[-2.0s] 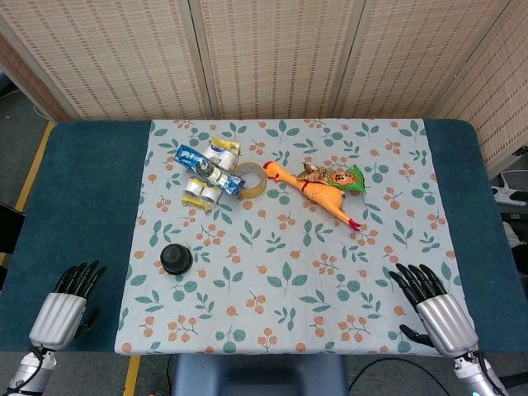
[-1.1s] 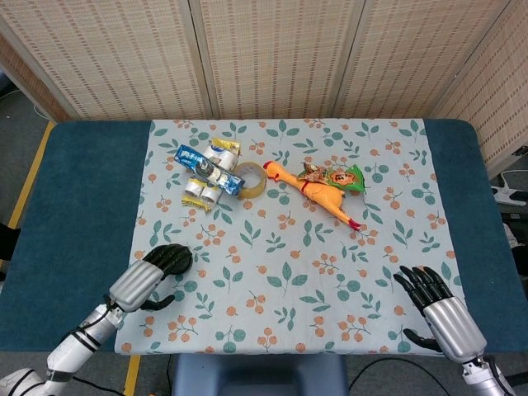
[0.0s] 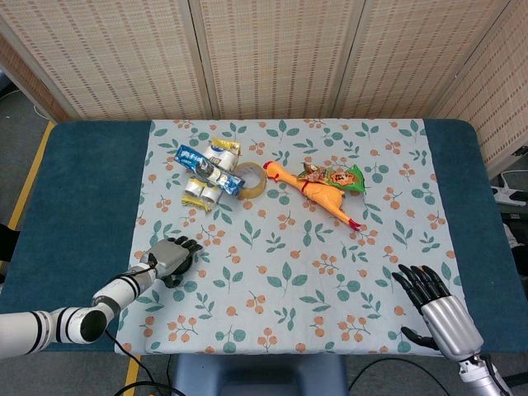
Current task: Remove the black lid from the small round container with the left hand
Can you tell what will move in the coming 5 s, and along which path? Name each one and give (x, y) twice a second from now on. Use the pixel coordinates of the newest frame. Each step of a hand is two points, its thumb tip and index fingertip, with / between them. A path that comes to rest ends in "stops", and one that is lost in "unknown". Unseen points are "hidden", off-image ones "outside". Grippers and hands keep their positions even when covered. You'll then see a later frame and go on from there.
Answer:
black dice cup lid: (175, 258) (172, 260) (171, 262) (166, 263) (167, 252) (168, 239) (177, 232) (170, 262) (162, 250) (148, 223) (198, 251)
black round base with dice: (177, 260) (174, 262) (172, 264) (167, 265) (170, 254) (172, 242) (182, 234) (172, 263) (164, 251) (151, 225) (209, 252)
left robot hand: (179, 282)/(202, 247) (169, 281)/(187, 252) (170, 284)/(188, 254) (165, 284)/(183, 253) (169, 271)/(186, 242) (172, 259)/(188, 230) (181, 253)/(198, 222) (169, 281)/(189, 252) (162, 268)/(180, 239) (152, 242)/(163, 211) (204, 266)/(216, 235)
right robot hand: (401, 328)/(392, 273) (401, 330)/(390, 274) (400, 332)/(389, 276) (399, 333)/(388, 278) (399, 333)/(388, 278) (397, 335)/(384, 280) (399, 336)/(387, 280) (398, 337)/(384, 282) (399, 340)/(386, 284) stops

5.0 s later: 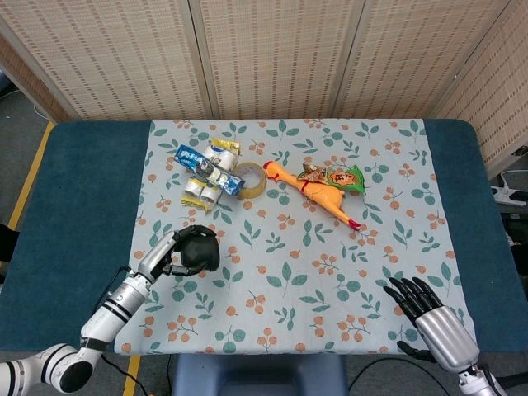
black dice cup lid: (198, 251) (158, 186) (169, 211) (148, 230) (152, 249) (161, 257) (164, 262) stops
black round base with dice: (209, 252) (163, 178) (180, 213) (151, 231) (154, 249) (162, 258) (166, 262) stops
left robot hand: (204, 266)/(216, 235) (174, 199)/(171, 176) (177, 229)/(185, 196) (152, 247)/(167, 218) (154, 265)/(173, 237) (159, 275)/(182, 239) (160, 282)/(184, 242) (161, 281)/(186, 240) (158, 277)/(182, 236) (151, 278)/(170, 240) (153, 276)/(167, 246)

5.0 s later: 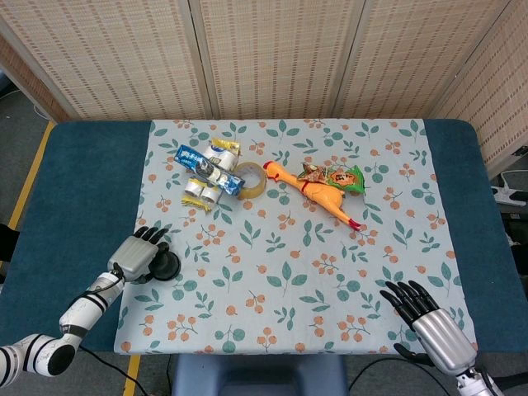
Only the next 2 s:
black dice cup lid: (164, 265) (167, 257) (150, 249) (130, 248) (132, 245)
left robot hand: (153, 276)/(167, 246) (155, 269)/(169, 238) (140, 262)/(151, 232) (115, 267)/(122, 235) (101, 282)/(104, 239)
right robot hand: (394, 345)/(380, 291) (394, 345)/(380, 291) (393, 345)/(380, 291) (394, 342)/(381, 289) (397, 334)/(388, 282)

